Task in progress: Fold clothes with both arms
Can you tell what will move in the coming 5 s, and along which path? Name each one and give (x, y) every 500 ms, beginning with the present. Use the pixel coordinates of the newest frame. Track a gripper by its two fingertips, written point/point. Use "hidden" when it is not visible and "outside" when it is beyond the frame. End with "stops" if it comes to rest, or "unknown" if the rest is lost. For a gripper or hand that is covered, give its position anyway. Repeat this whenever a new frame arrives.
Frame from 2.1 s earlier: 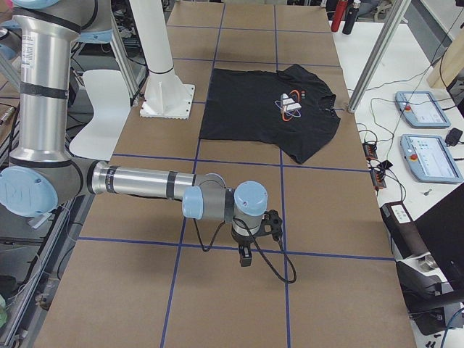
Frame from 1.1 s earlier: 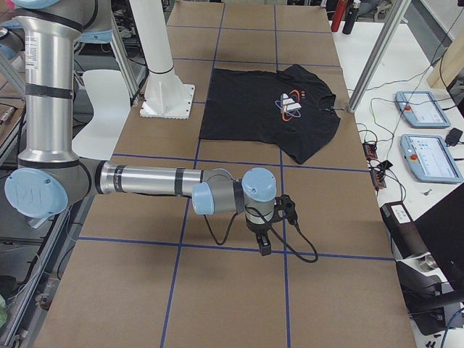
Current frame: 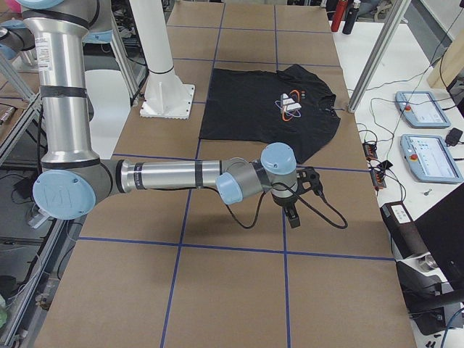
robot's left gripper: outside (297, 8)/(290, 13) (299, 33)/(298, 38) (300, 52)/(300, 58) (299, 58)/(300, 65) (300, 60)/(300, 65) (299, 62)/(298, 67) stops
robot's right gripper: (284, 200)/(293, 223) (286, 186)/(293, 208) (290, 169)/(295, 189) (292, 161)/(297, 180) stops

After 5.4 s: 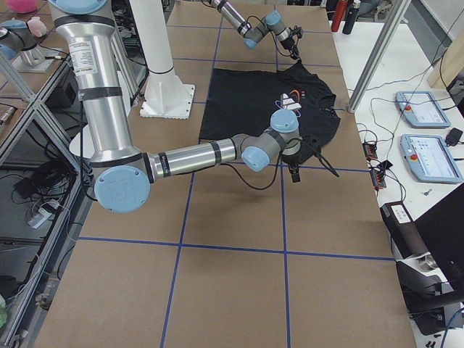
robot's left gripper: (300, 64)/(300, 64) (307, 62)/(307, 62) (303, 72)/(303, 72) (294, 84)/(294, 85) (293, 87)/(293, 88) (293, 79)/(294, 84) stops
robot's right gripper: (292, 161)/(296, 180) (292, 161)/(296, 180) (292, 161)/(296, 180) (292, 161)/(296, 179) (292, 161)/(296, 179) (295, 155)/(298, 174) (302, 144)/(304, 161) (300, 146)/(301, 162) (300, 152)/(301, 166) (299, 156)/(300, 165) (300, 159)/(300, 160)

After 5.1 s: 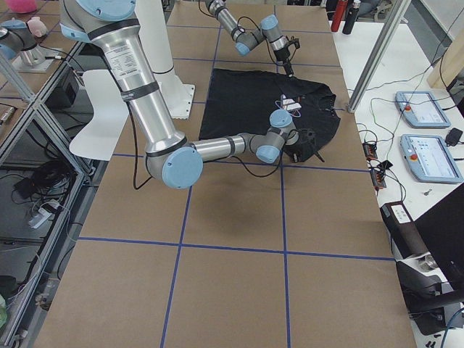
robot's left gripper: (292, 76)/(292, 81) (293, 72)/(292, 78) (293, 59)/(290, 64) (292, 57)/(289, 62) (292, 57)/(289, 63) (292, 56)/(289, 62) (281, 52)/(279, 57) (255, 55)/(253, 59) (231, 62)/(229, 65) (219, 65)/(217, 70) (214, 68)/(213, 72)
robot's right gripper: (300, 159)/(300, 159) (306, 145)/(306, 146) (310, 118)/(310, 118) (307, 106)/(307, 106) (304, 106)/(304, 106) (302, 95)/(300, 107) (284, 102)/(282, 115) (253, 114)/(251, 128) (228, 115)/(224, 129) (220, 113)/(216, 128) (220, 113)/(216, 128)

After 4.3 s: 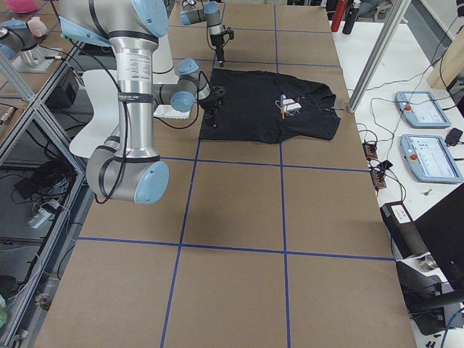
robot's left gripper: (223, 64)/(222, 68) (215, 67)/(214, 71) (214, 69)/(213, 72) stops
robot's right gripper: (222, 114)/(217, 128) (220, 113)/(216, 128) (220, 113)/(215, 128) (220, 113)/(215, 128) (220, 113)/(215, 128) (217, 116)/(212, 130) (212, 119)/(208, 133) (208, 126)/(205, 139) (204, 131)/(201, 140) (203, 134)/(200, 141) (202, 135)/(201, 140)

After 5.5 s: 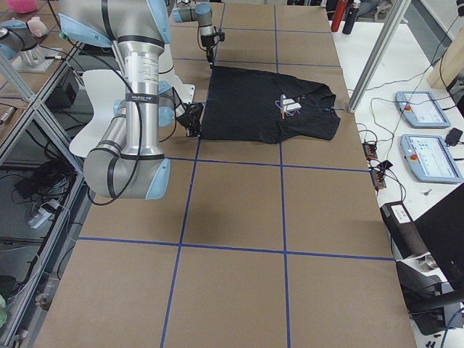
black printed T-shirt: (267, 107) (266, 106) (255, 102) (243, 97) (239, 95) (248, 97) (257, 99) (261, 101) (264, 102) (266, 103) (268, 103)
robot's left gripper: (213, 70)/(213, 70) (212, 69)/(212, 69) (208, 60)/(208, 61) (196, 41)/(196, 41) (193, 36)/(193, 36) (219, 45)/(219, 45) (241, 40)/(241, 40) (260, 47)/(260, 47) (270, 52)/(270, 52) (278, 54)/(278, 54) (283, 55)/(283, 55)
robot's right gripper: (203, 137)/(202, 138) (204, 135)/(204, 135) (205, 123)/(204, 124) (187, 107)/(187, 108) (181, 98)/(181, 98) (203, 98)/(203, 99) (229, 98)/(229, 98) (248, 99)/(248, 99) (265, 105)/(265, 105) (279, 105)/(279, 105) (293, 106)/(293, 107)

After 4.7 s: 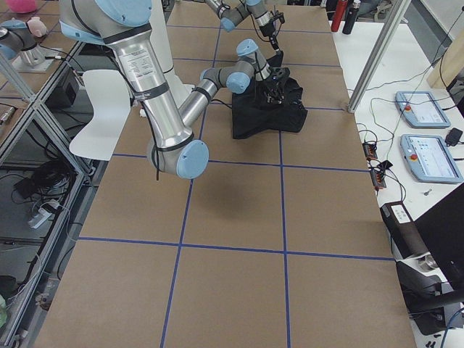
robot's left gripper: (280, 55)/(280, 55) (285, 57)/(285, 57) (289, 64)/(289, 64) (290, 67)/(290, 67) (292, 64)/(292, 64) (295, 62)/(295, 62) (295, 63)/(295, 63) (294, 59)/(293, 65) (280, 50)/(277, 56) (261, 59)/(257, 63) (251, 67)/(247, 71)
robot's right gripper: (284, 105)/(284, 105) (297, 108)/(297, 108) (301, 117)/(301, 117) (302, 122)/(302, 123) (303, 124)/(303, 124) (303, 128)/(303, 128) (301, 132)/(300, 133) (301, 119)/(297, 129) (290, 113)/(287, 127) (284, 113)/(281, 128) (284, 113)/(281, 128)

